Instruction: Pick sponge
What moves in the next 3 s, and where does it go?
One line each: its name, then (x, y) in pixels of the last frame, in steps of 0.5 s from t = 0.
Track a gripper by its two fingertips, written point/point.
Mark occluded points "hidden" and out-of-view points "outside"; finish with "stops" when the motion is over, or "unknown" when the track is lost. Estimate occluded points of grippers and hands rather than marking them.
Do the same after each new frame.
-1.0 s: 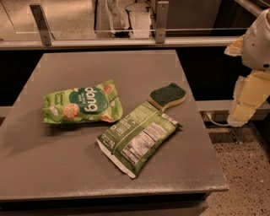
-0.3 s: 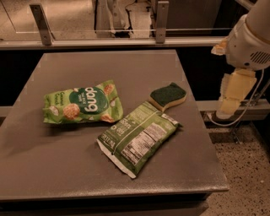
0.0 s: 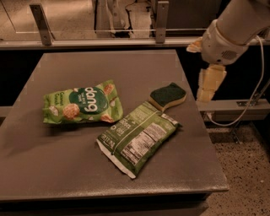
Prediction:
green and yellow sponge: (167, 97) (167, 97) (167, 97) (166, 96) (163, 92) (162, 88) (162, 86)
robot gripper: (187, 49)/(202, 103) (169, 49)/(188, 98) (158, 57)/(181, 101) (153, 67)/(177, 103) (154, 78)/(168, 97) (155, 78)/(166, 95) (156, 75)/(167, 93)

